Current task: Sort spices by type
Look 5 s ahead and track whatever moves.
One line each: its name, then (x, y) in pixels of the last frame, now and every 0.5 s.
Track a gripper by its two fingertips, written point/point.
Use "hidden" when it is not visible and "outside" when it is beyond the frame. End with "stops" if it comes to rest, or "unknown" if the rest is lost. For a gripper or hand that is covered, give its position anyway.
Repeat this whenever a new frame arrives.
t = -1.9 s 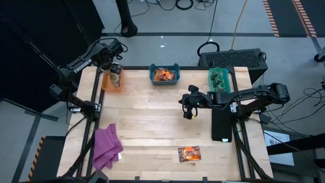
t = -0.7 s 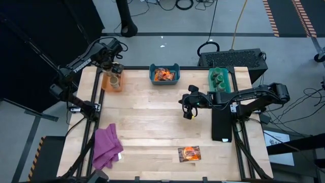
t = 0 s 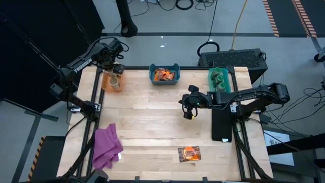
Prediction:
robot's left gripper: (106, 69)/(114, 72) (107, 72)/(115, 75) (108, 73)/(116, 76) (108, 74)/(116, 77) (109, 77)/(117, 80) (108, 76)/(116, 79) (107, 75)/(116, 79) (107, 68)/(117, 73) (127, 73)/(135, 81) (137, 88)/(142, 99) (133, 83)/(141, 93)
robot's right gripper: (179, 102)/(179, 102) (179, 102)/(179, 102) (179, 102)/(179, 102) (179, 102)/(179, 102) (179, 102)/(179, 102) (179, 102)/(179, 102) (179, 102)/(179, 102) (179, 102)/(179, 102) (178, 106)/(178, 106) (183, 122)/(183, 122) (190, 139)/(190, 139)

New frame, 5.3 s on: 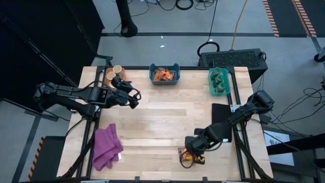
robot's right gripper: (194, 150)/(194, 150) (188, 152)/(188, 148) (193, 149)/(192, 143) (192, 150)/(192, 145) (192, 150)/(192, 146) (193, 149)/(193, 149) (189, 146)/(189, 146) (186, 142)/(186, 142) (190, 152)/(190, 145) (191, 152)/(190, 147) (191, 151)/(191, 149)

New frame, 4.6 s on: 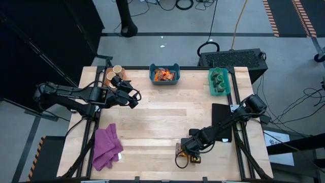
orange and brown spice packet: (187, 150) (187, 150) (187, 149) (186, 148) (187, 148) (187, 147) (184, 139) (181, 126) (172, 99) (164, 70) (167, 64)
robot's right gripper: (191, 152)/(190, 147) (191, 151)/(191, 148) (189, 145)/(189, 143) (189, 143)/(189, 141) (189, 150)/(189, 143) (189, 148)/(189, 147) (189, 145)/(189, 145) (184, 129)/(184, 129) (176, 103)/(176, 102) (165, 70)/(165, 70) (170, 65)/(170, 65)

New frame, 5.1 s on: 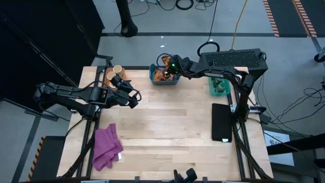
orange and brown spice packet: (169, 65) (168, 67) (168, 70) (168, 72) stops
robot's left gripper: (131, 81)/(139, 91) (131, 81)/(139, 91) (131, 81)/(139, 91) (131, 81)/(139, 91) (131, 81)/(139, 91) (131, 81)/(139, 91) (132, 82)/(140, 92) (148, 94)/(150, 107) (122, 84)/(124, 97) (112, 90)/(108, 105) (112, 95)/(108, 109)
robot's right gripper: (171, 66)/(171, 66) (175, 70)/(175, 70) (173, 71)/(176, 70) (173, 71)/(174, 71) (173, 73)/(173, 73) (171, 76)/(171, 76) (166, 94)/(166, 94) (183, 105)/(183, 105) (202, 100)/(202, 100) (216, 100)/(216, 100) (223, 101)/(223, 101)

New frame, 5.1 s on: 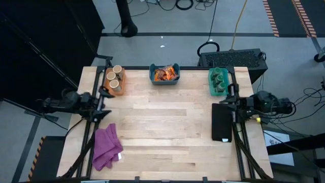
robot's left gripper: (114, 97)/(111, 110) (125, 97)/(126, 109) stops
robot's right gripper: (220, 103)/(220, 103) (209, 109)/(209, 109) stops

